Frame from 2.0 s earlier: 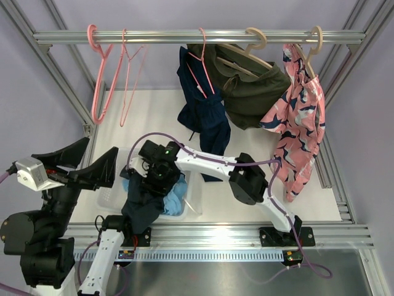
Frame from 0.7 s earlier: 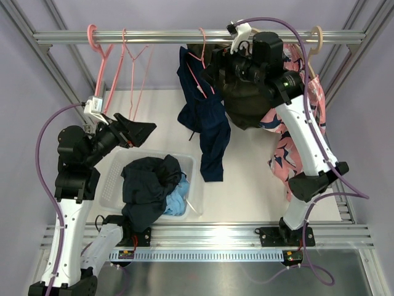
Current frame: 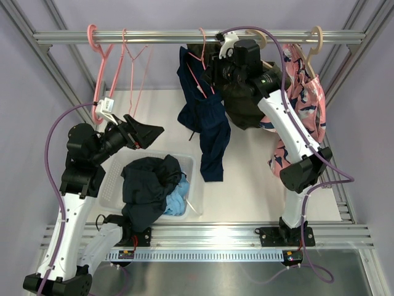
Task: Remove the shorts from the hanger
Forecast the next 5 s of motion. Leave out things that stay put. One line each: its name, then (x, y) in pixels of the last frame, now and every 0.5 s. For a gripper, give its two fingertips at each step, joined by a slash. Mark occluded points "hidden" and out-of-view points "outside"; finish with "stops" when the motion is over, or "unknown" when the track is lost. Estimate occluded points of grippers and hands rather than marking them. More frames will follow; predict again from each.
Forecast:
navy blue shorts: (204, 112) (202, 110) (204, 115) (212, 135) (232, 156) (235, 160) (239, 164) (239, 175) (236, 183) (235, 183) (233, 183)
pink wire hanger: (201, 69) (199, 66) (198, 78) (204, 107) (228, 127) (236, 128) (243, 130) (229, 119) (212, 96) (197, 84) (184, 70)
robot's left gripper: (149, 126)/(163, 127) (150, 127)/(164, 128) (155, 125)/(168, 126) (166, 120)/(182, 121) (189, 122)/(203, 123) (192, 116)/(192, 116) (198, 122)/(199, 122) (216, 145)/(216, 145) (215, 153)/(223, 158) (179, 139)/(196, 148) (148, 150)/(166, 155)
robot's right gripper: (201, 77)/(207, 75) (201, 73)/(201, 73) (201, 84)/(201, 84) (208, 112)/(208, 112) (233, 132)/(233, 132) (248, 145)/(248, 145) (260, 152)/(260, 152) (240, 127)/(240, 127) (217, 99)/(217, 99) (193, 83)/(193, 83) (182, 69)/(182, 69)

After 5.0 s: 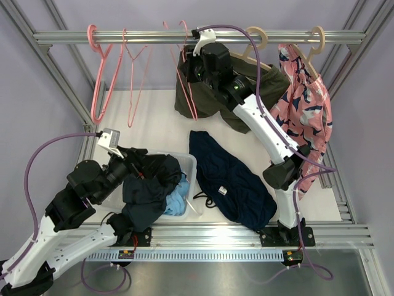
navy blue shorts: (233, 183) (233, 183) (233, 183) (233, 183) (233, 183) (233, 183) (234, 183) (232, 186) (193, 158) (132, 148) (141, 151)
pink wire hanger: (183, 69) (177, 70) (172, 73) (175, 77) (180, 76) (178, 77) (178, 77) (178, 77) (171, 76) (165, 76) (178, 76)
robot's left gripper: (148, 150)/(165, 155) (145, 151)/(163, 155) (147, 151)/(165, 155) (173, 147)/(192, 155) (214, 154)/(229, 167) (222, 168)/(236, 180) (223, 176)/(225, 177) (223, 161)/(223, 161) (185, 131)/(185, 131) (109, 110)/(109, 110) (127, 122)/(128, 122)
robot's right gripper: (182, 68)/(182, 68) (176, 71)/(176, 71) (168, 98)/(187, 88) (214, 132)/(225, 113) (248, 153)/(257, 138) (255, 158)/(266, 142) (255, 159)/(265, 144) (255, 155)/(266, 141) (255, 152)/(265, 139) (255, 149)/(265, 136) (255, 148)/(265, 136)

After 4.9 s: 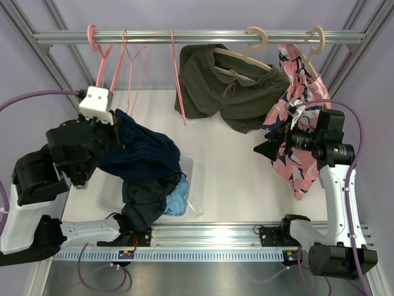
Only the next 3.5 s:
navy blue shorts: (139, 149) (156, 163) (119, 168) (130, 177) (140, 179) (145, 180) stops
dark grey shorts: (149, 189) (149, 189) (149, 189) (148, 190) (145, 193) (142, 195) stops
robot's left gripper: (122, 120)/(123, 120) (130, 147)/(130, 147) (93, 138)/(93, 138) (139, 154)/(139, 154) (164, 171)/(164, 171) (164, 181)/(172, 179) (152, 161)/(173, 164) (144, 145)/(165, 152)
robot's right gripper: (255, 148)/(265, 136) (254, 149)/(265, 136) (254, 148)/(264, 136) (254, 147)/(264, 136) (253, 152)/(263, 140) (253, 155)/(262, 142) (258, 152)/(271, 140) (275, 136)/(296, 127)

